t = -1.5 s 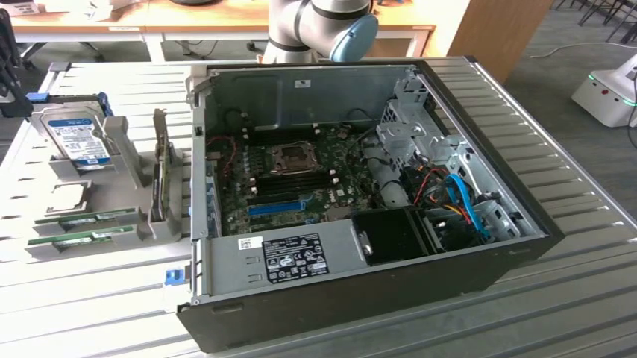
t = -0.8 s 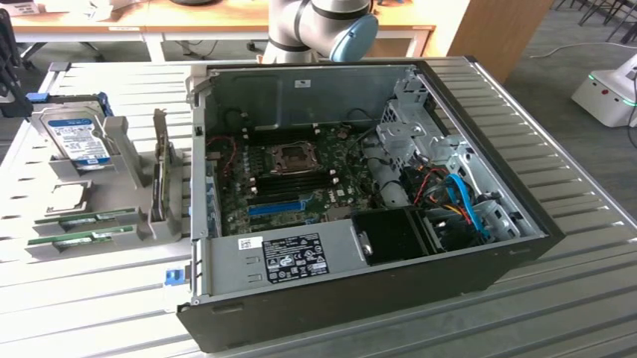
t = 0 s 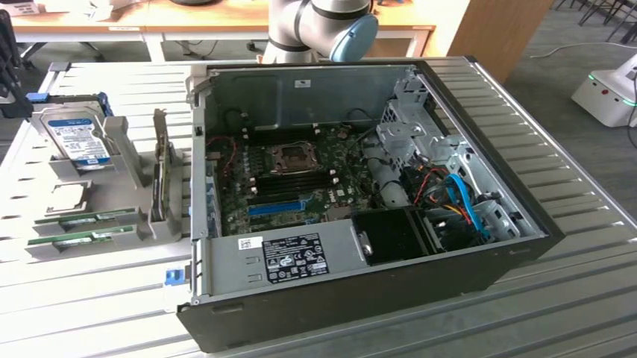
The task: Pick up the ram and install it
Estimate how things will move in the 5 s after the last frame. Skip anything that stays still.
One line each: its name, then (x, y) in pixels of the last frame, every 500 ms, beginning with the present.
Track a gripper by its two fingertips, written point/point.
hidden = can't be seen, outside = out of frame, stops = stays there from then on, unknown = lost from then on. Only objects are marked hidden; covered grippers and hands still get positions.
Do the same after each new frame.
black robot gripper: (17, 117)/(28, 108) (19, 120)/(29, 111) (21, 123)/(31, 113) (22, 126)/(33, 116) (24, 129)/(34, 118) (28, 134)/(37, 122) (32, 139)/(41, 127) (36, 144)/(44, 132) (40, 149)/(48, 137) (43, 154)/(51, 142) (47, 159)/(54, 147)

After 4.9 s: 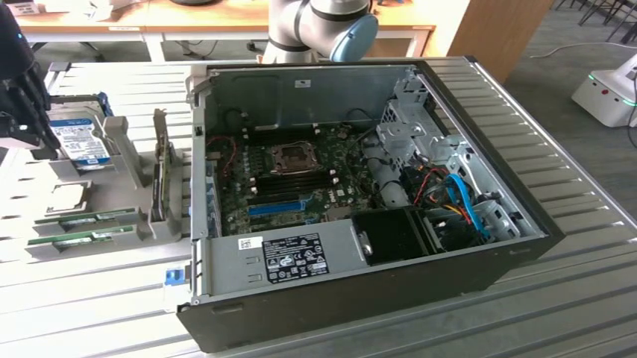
black robot gripper: (46, 158)/(54, 146) (50, 163)/(57, 151) (54, 168)/(61, 156) (58, 173)/(64, 161) (61, 178)/(67, 165) (64, 182)/(69, 169) (67, 186)/(72, 173) (70, 190)/(75, 177) stops

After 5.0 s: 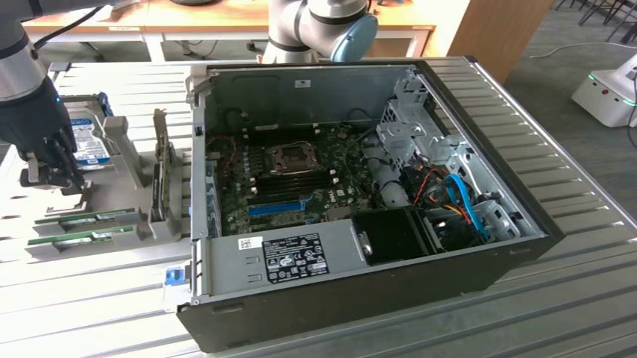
black robot gripper: (73, 194)/(78, 181) (73, 195)/(78, 182) (73, 195)/(78, 182) (73, 197)/(78, 184) (72, 199)/(77, 186) (71, 203)/(76, 189) (70, 206)/(76, 192) (69, 210)/(75, 196) (68, 213)/(75, 200) (67, 217)/(74, 203) (66, 220)/(73, 206)

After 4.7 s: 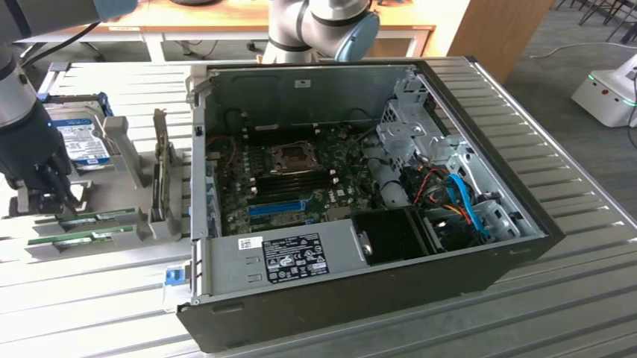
black robot gripper: (67, 218)/(74, 204) (65, 221)/(72, 207) (65, 223)/(72, 209) (66, 225)/(72, 211) (67, 227)/(73, 212) (67, 228)/(74, 214) (69, 230)/(75, 215) (71, 232)/(77, 217) stops

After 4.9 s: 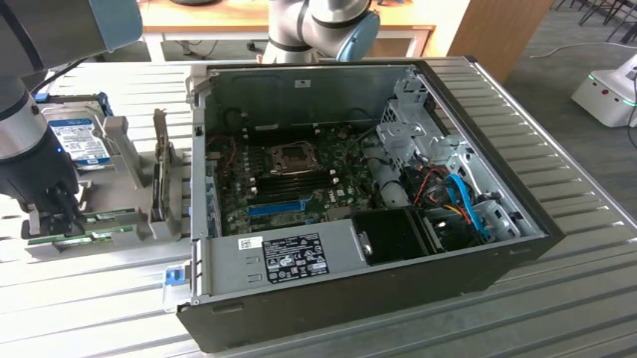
black robot gripper: (75, 235)/(80, 220) (75, 235)/(80, 220) (75, 235)/(80, 221) (77, 237)/(82, 222) (78, 237)/(83, 222) (80, 237)/(85, 222) (82, 237)/(86, 222) (84, 238)/(88, 223) (89, 238)/(93, 223) stops

